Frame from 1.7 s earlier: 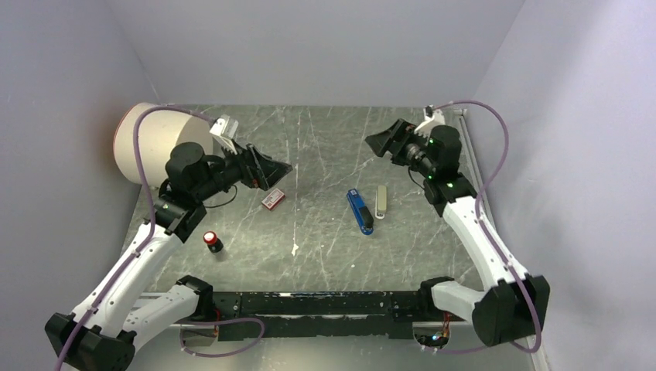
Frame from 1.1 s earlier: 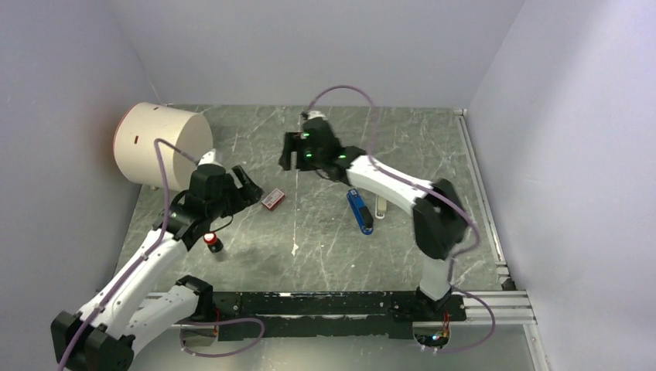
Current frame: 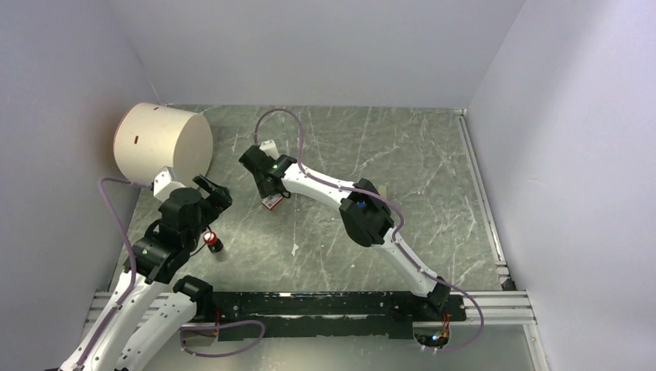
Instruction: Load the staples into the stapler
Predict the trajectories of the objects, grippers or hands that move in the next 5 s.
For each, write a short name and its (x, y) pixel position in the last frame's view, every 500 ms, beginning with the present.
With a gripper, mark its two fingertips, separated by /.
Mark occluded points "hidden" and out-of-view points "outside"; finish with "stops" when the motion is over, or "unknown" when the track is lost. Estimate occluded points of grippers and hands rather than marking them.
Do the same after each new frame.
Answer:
red and white staple box sleeve: (273, 199) (276, 203) (280, 206) (280, 206) (280, 206) (281, 207) (288, 209) stops
robot's left gripper: (205, 206)/(226, 188) (221, 217)/(244, 200) (246, 217)/(263, 207) (251, 207)/(269, 196) (249, 207)/(260, 199) (252, 212)/(264, 202) (265, 213)/(273, 205) (276, 209)/(281, 204) (278, 209)/(282, 206) stops
robot's right gripper: (270, 192)/(286, 187) (280, 192)/(288, 189) (296, 195)/(306, 191) (277, 199)/(284, 182) (277, 218)/(278, 202) (276, 212)/(277, 203) (286, 213)/(285, 204) (286, 214)/(285, 205) (284, 214)/(284, 206) (282, 215)/(282, 207) (281, 218)/(282, 202)

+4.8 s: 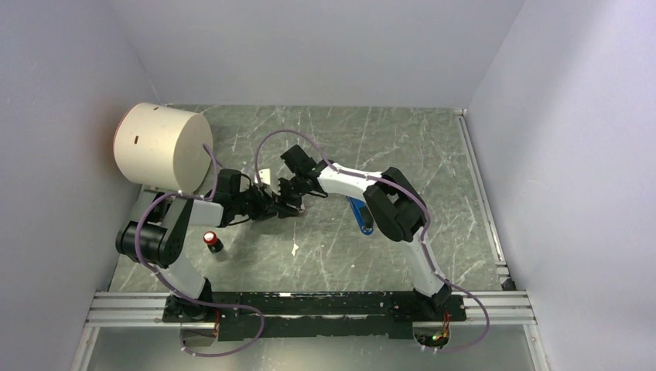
robot's left gripper: (281, 212)/(284, 209) (276, 211)/(284, 204) (262, 208)/(274, 200) (260, 216)/(273, 208) (263, 216)/(271, 211) (264, 215)/(274, 209) (270, 214)/(277, 210) (273, 217)/(279, 213) (277, 213)/(280, 211) (279, 213)/(280, 212) (274, 209)/(275, 209)
robot's right gripper: (278, 217)/(278, 204) (290, 203)/(297, 186) (291, 188)/(305, 182) (299, 202)/(310, 199) (303, 205)/(307, 203) (307, 204)/(310, 203) (305, 203)/(308, 202) (307, 205)/(308, 205) (305, 206)/(305, 206) (305, 206)/(305, 206) (312, 195)/(312, 195)

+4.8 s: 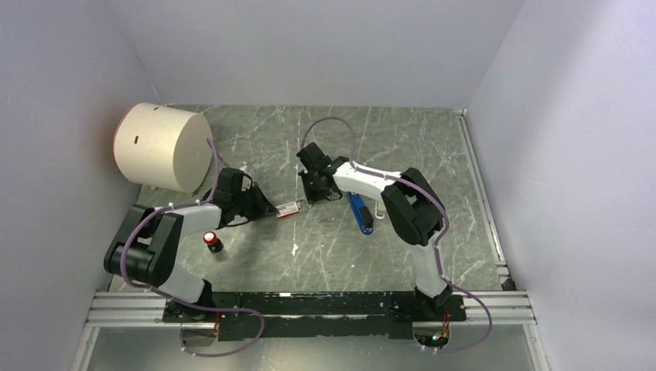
red and white staple box sleeve: (287, 209) (269, 200) (264, 200) (259, 201) (259, 201) (259, 201) hidden hidden (259, 201) stops
grey staple tray: (296, 207) (293, 191) (295, 189) (297, 188) (297, 188) (297, 188) (297, 188) (297, 188) (297, 188) hidden hidden
blue and black stapler: (360, 211) (360, 211) (360, 211) (360, 211) (360, 211) (358, 212) (352, 214) (346, 215) stops
robot's left gripper: (277, 211)/(277, 211) (259, 203)/(260, 203) (248, 202)/(251, 199) (233, 200)/(251, 188) (233, 183)/(257, 176) (241, 191)/(264, 187) (245, 198)/(269, 194) (283, 212)/(301, 208) (327, 231)/(336, 230) (337, 232)/(340, 232) (337, 232)/(339, 232)
robot's right gripper: (309, 202)/(309, 202) (306, 184)/(306, 184) (307, 184)/(313, 184) (333, 168)/(349, 167) (357, 205)/(377, 203) (356, 220)/(369, 219) (359, 221)/(366, 220) (346, 224)/(352, 225) (344, 223)/(350, 225) (344, 224)/(350, 226) (346, 217)/(353, 219)

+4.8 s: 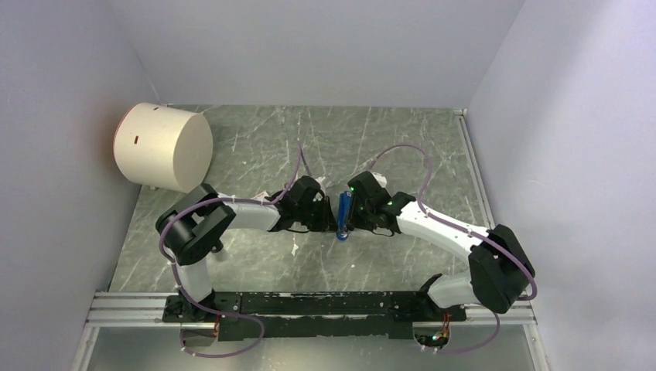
blue and black stapler: (344, 215) (344, 213) (345, 205) (345, 199) (345, 195) (345, 194) (345, 194) (345, 194) (345, 195) (342, 191) (332, 172)
robot's left gripper: (338, 231)/(339, 231) (337, 233)/(338, 233) (337, 233)/(339, 233) (338, 232)/(339, 232) (337, 232)/(338, 232) (335, 232)/(339, 232) (318, 230)/(332, 230) (287, 209)/(313, 210) (276, 203)/(303, 204) (280, 210)/(307, 212) (280, 211)/(307, 213)
robot's right gripper: (346, 222)/(352, 224) (349, 205)/(356, 206) (349, 174)/(356, 175) (346, 159)/(353, 160) (343, 158)/(352, 159) (339, 163)/(358, 166) (351, 157)/(370, 160) (343, 196)/(362, 196) (340, 200)/(350, 200) (342, 202)/(347, 202) (330, 181)/(334, 181)

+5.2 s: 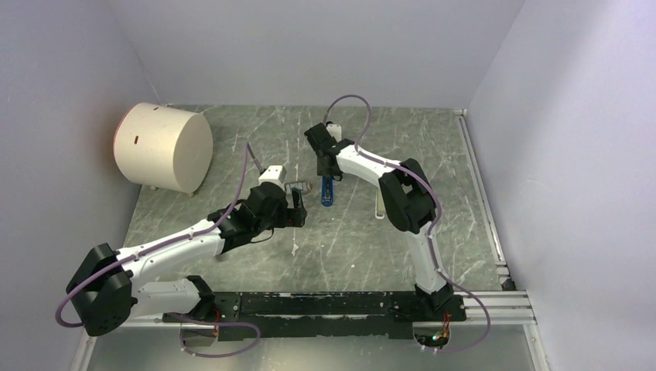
small beige stapler: (381, 201) (381, 201) (381, 201) (380, 202) (380, 202) (369, 209) (350, 220) stops
robot's left gripper: (279, 211)/(306, 212) (276, 208)/(303, 208) (279, 205)/(306, 205) (288, 207)/(314, 207) (291, 209)/(317, 209) (306, 219)/(325, 220) (329, 240)/(339, 240) (335, 236)/(342, 236) stops
robot's right gripper: (325, 173)/(330, 173) (323, 167)/(337, 167) (367, 180)/(385, 183) (377, 202)/(384, 203) (378, 208)/(387, 210) (366, 215)/(371, 217) (349, 226)/(354, 229) (346, 228)/(351, 231) (346, 230)/(351, 233) (348, 229)/(353, 231) (357, 213)/(363, 215)

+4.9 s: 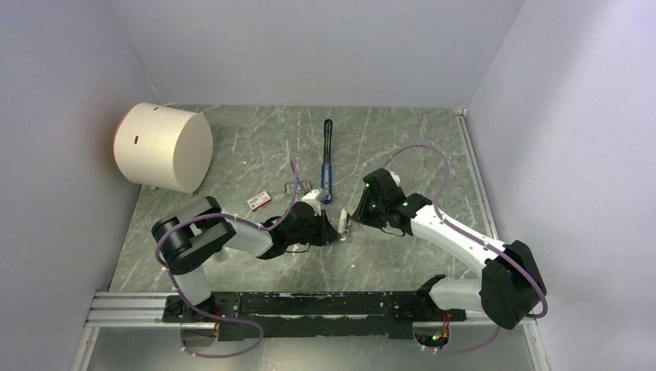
small beige stapler: (345, 223) (348, 220) (350, 215) (350, 214) (348, 214) (347, 214) (345, 213) (344, 212) (343, 212) (345, 208) (349, 192)
robot's left gripper: (339, 237)/(340, 237) (339, 237)/(339, 237) (338, 237)/(339, 237) (339, 238)/(340, 238) (337, 238)/(342, 238) (332, 239)/(338, 239) (324, 237)/(330, 237) (286, 208)/(303, 207) (268, 201)/(289, 199) stops
robot's right gripper: (355, 218)/(361, 220) (361, 200)/(367, 202) (362, 189)/(367, 191) (358, 192)/(373, 197) (353, 189)/(373, 195) (353, 194)/(373, 199) (348, 204)/(368, 208) (342, 220)/(354, 221) (339, 218)/(349, 219) (342, 216)/(346, 216) (349, 191)/(354, 192)

